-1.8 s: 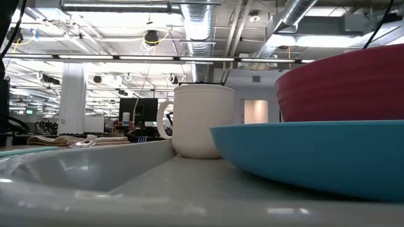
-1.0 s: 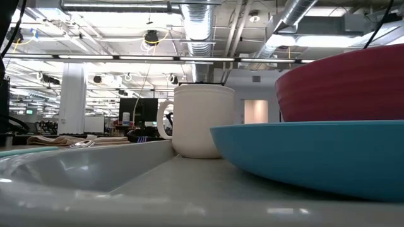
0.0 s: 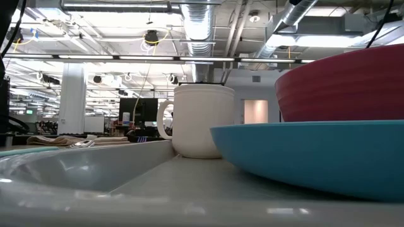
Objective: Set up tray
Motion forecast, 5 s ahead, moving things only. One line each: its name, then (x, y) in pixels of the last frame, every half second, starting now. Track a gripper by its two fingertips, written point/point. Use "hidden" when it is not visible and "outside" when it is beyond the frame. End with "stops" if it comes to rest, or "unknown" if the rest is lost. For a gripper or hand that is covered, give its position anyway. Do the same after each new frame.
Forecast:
robot's left gripper: outside outside outside outside outside outside outside (89, 60)/(92, 59) (88, 115)/(92, 115) (76, 132)/(80, 134) (74, 141)/(77, 142)
robot's right gripper: outside/(296, 3) outside (253, 20)/(251, 24) (255, 17)/(253, 21) (255, 16)/(253, 21) (260, 19)/(259, 24) (289, 1)/(286, 5) (287, 23)/(285, 27) (282, 37)/(280, 41) (275, 39)/(274, 43) (272, 46)/(271, 49)

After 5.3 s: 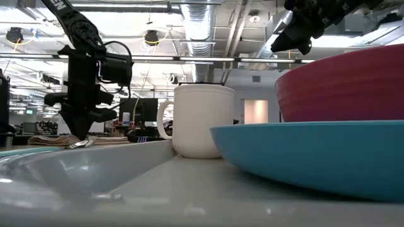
beige folded cloth napkin: (78, 141) (82, 141) (84, 141) (87, 141) (87, 141) (91, 140) (107, 132) (126, 121) (138, 114) (153, 102) (156, 87)
robot's left gripper: (75, 138)/(79, 140) (80, 140)/(83, 141) (89, 144)/(93, 146) (94, 140)/(102, 143) (89, 146)/(98, 149) (91, 149)/(92, 149) (120, 125)/(120, 125) (132, 98)/(132, 98) (135, 94)/(135, 94) (155, 73)/(155, 73) (154, 58)/(154, 58)
robot's right gripper: (272, 46)/(271, 49) (272, 46)/(271, 49) (272, 46)/(271, 49) (272, 46)/(271, 49) (272, 46)/(271, 49) (267, 44)/(267, 47) (248, 87)/(249, 89) (236, 76)/(237, 78) (212, 73)/(210, 74) (180, 80)/(181, 75) (174, 84)/(177, 78)

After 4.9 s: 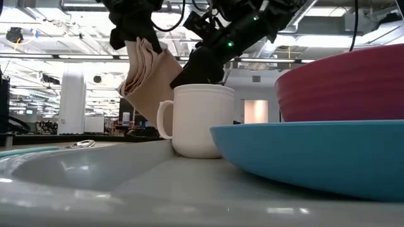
beige folded cloth napkin: (158, 86) (151, 87) (155, 74) (173, 81) (193, 92) (257, 58) (360, 38) hidden hidden hidden hidden
white mug: (202, 121) (202, 121) (202, 121) (205, 121) (208, 122) stops
robot's left gripper: (160, 55)/(160, 55) (148, 60)/(148, 60) (156, 45)/(156, 45) (156, 29)/(156, 29) (153, 28)/(153, 21) (150, 30)/(152, 20) (146, 29)/(147, 18) (146, 29)/(148, 18) (147, 29)/(148, 19) (148, 29)/(149, 19) (158, 27)/(159, 19)
robot's right gripper: (173, 83)/(176, 78) (165, 66)/(167, 61) (167, 70)/(168, 67) (177, 79)/(177, 79) (201, 80)/(201, 79) (250, 34)/(250, 34) (349, 24)/(349, 24) outside outside outside outside

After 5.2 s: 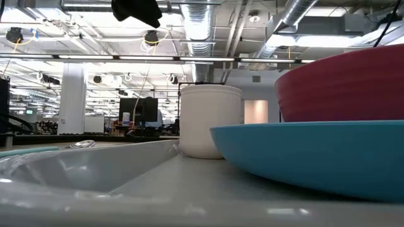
robot's left gripper: (161, 27)/(162, 20) (167, 26)/(171, 26) (166, 34)/(170, 35) (173, 33)/(178, 31) (177, 32)/(180, 27) stops

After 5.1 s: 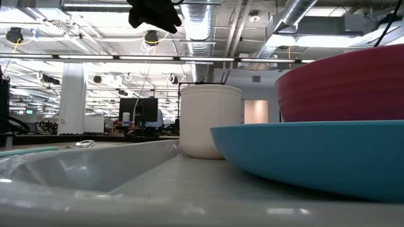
gray tray: (240, 180) (240, 180) (240, 180) (246, 179) (252, 178) stops

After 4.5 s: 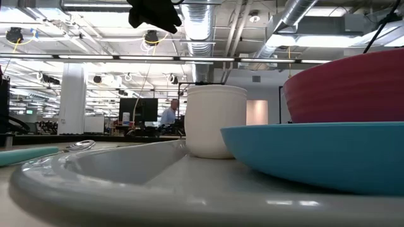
dark red bowl: (374, 101) (374, 101) (374, 101) (374, 101) (365, 102) (340, 103) (316, 105) (314, 106) (314, 106) (312, 106) (309, 107)

